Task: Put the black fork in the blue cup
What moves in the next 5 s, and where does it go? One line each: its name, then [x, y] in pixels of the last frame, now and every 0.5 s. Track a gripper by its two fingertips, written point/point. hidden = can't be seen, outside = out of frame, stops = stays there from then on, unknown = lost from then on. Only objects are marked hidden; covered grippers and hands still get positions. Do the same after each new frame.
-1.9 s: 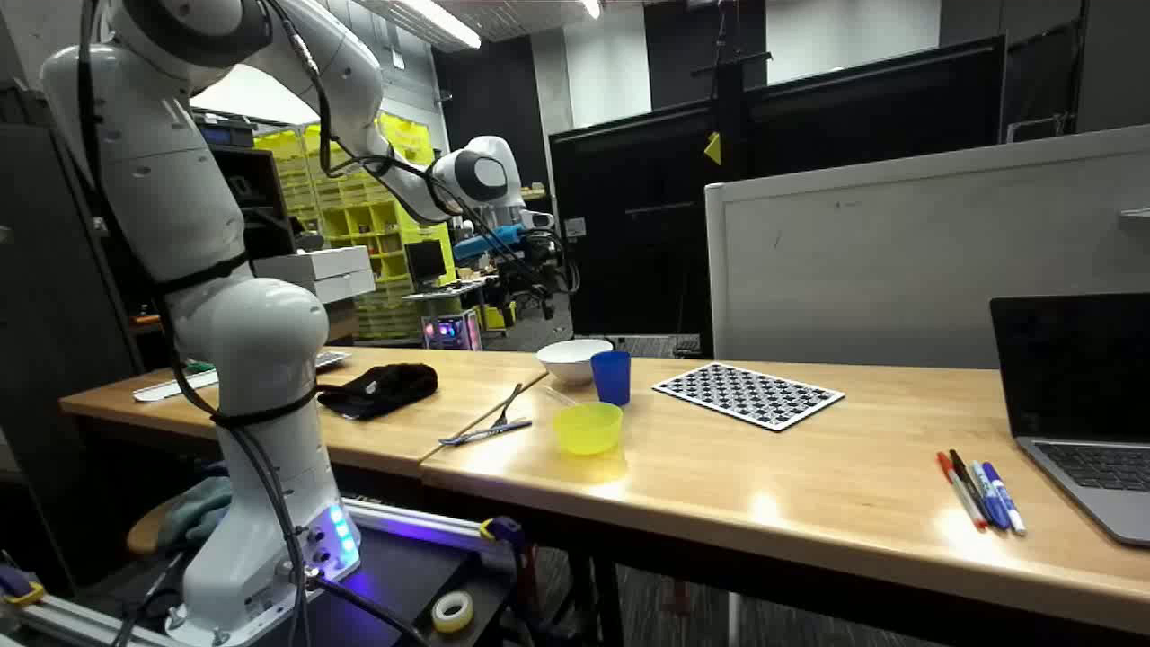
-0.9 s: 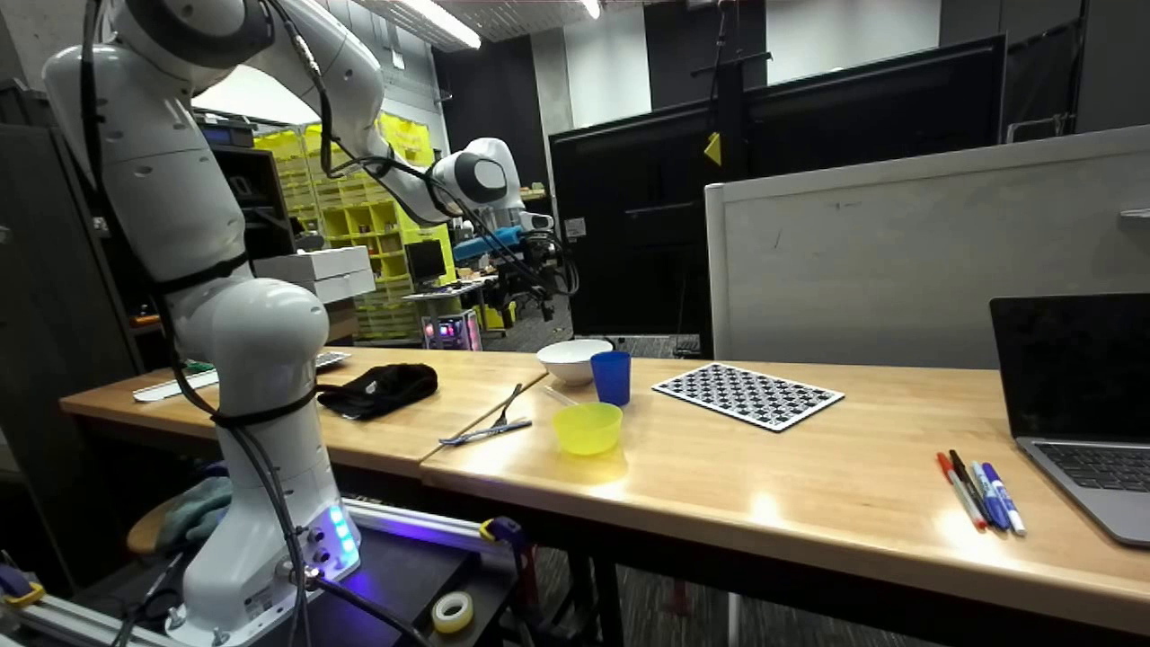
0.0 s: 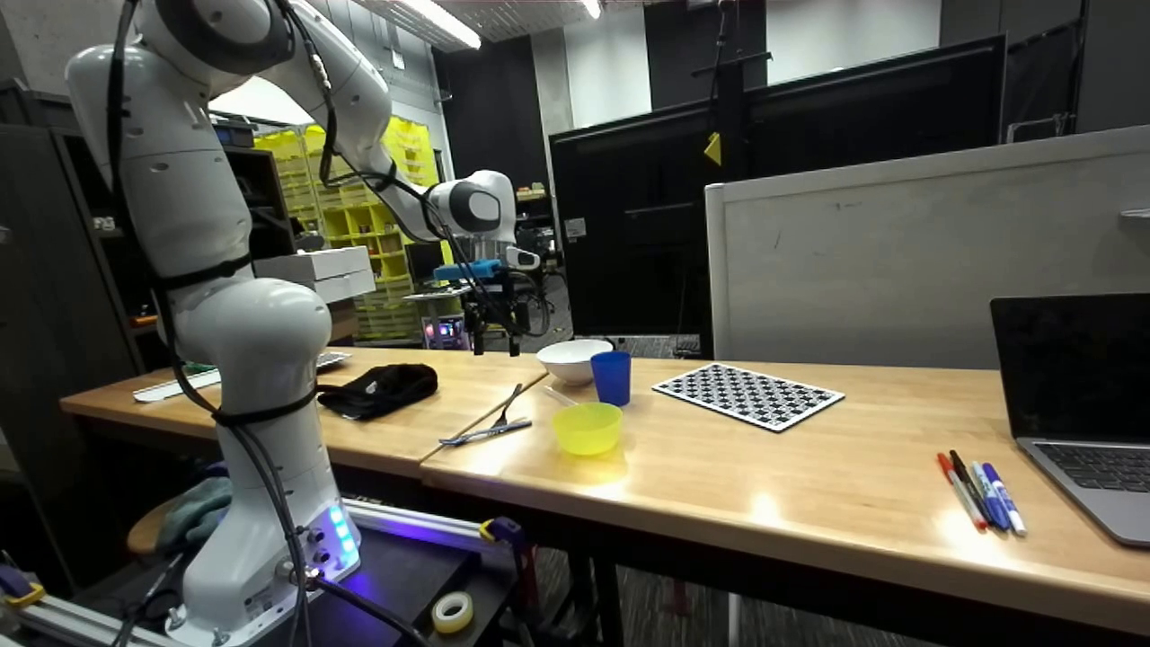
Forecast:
black fork: [507, 406] [507, 406] [507, 406] [507, 406] [507, 406] [507, 406] [506, 406] [497, 408] [496, 401] [506, 365] [528, 341]
gripper: [513, 356]/[481, 355] [507, 368]/[476, 365] [510, 379]/[479, 376] [520, 391]/[488, 388] [531, 396]/[498, 393] [531, 401]/[498, 398] [526, 401]/[509, 399] [514, 403]/[508, 402] [514, 397]/[508, 396] [526, 363]/[520, 363] [553, 312]/[547, 315]

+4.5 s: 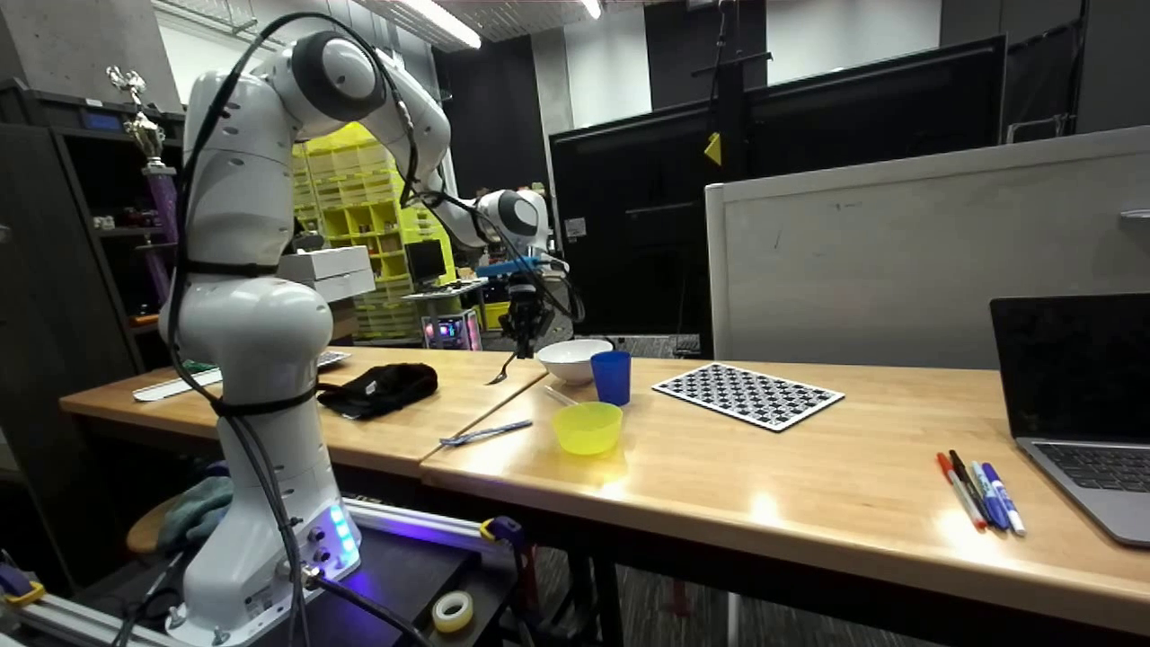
black fork: [507, 363] [530, 339] [553, 315] [583, 307] [610, 312] [620, 318] [618, 323] [614, 336] [612, 339] stops
gripper: [528, 359]/[522, 360] [554, 310]/[549, 312] [573, 290]/[568, 293] [590, 284]/[585, 287] [619, 285]/[614, 288] [626, 290]/[621, 293] [624, 294]/[618, 297] [619, 304]/[613, 307] [616, 306]/[610, 308] [614, 313]/[608, 315] [614, 316]/[608, 318]

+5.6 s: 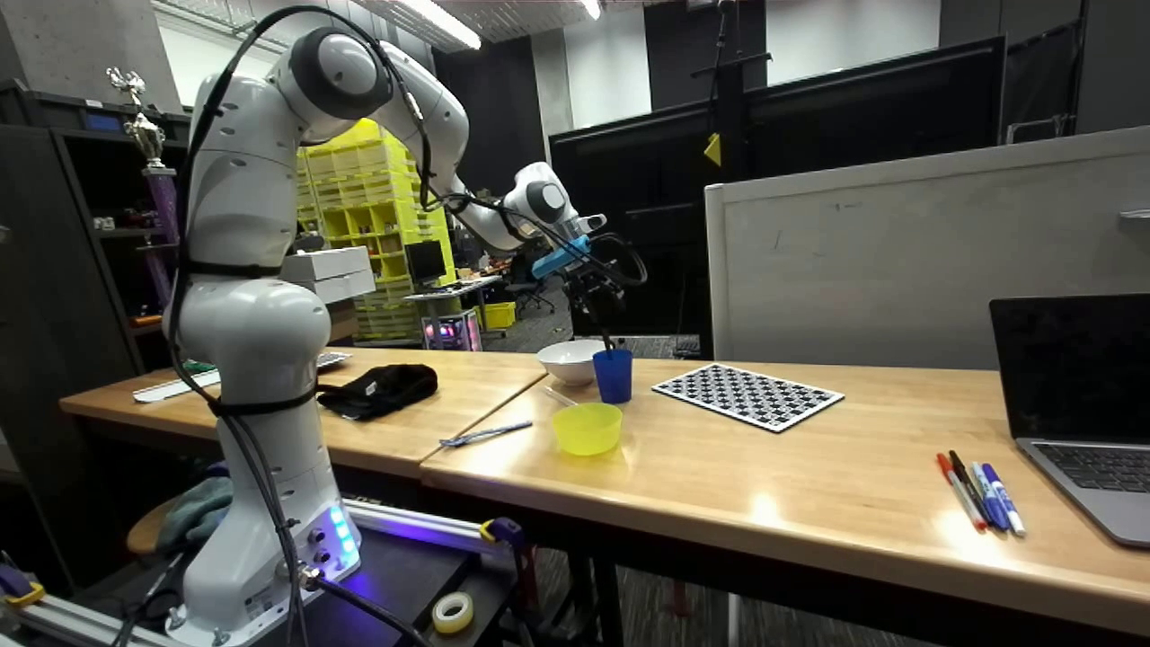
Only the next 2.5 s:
gripper: [622, 308]/[598, 318] [603, 307]/[570, 317] [566, 298]/[532, 307] [507, 304]/[476, 307] [450, 330]/[421, 329] [432, 340]/[405, 339]

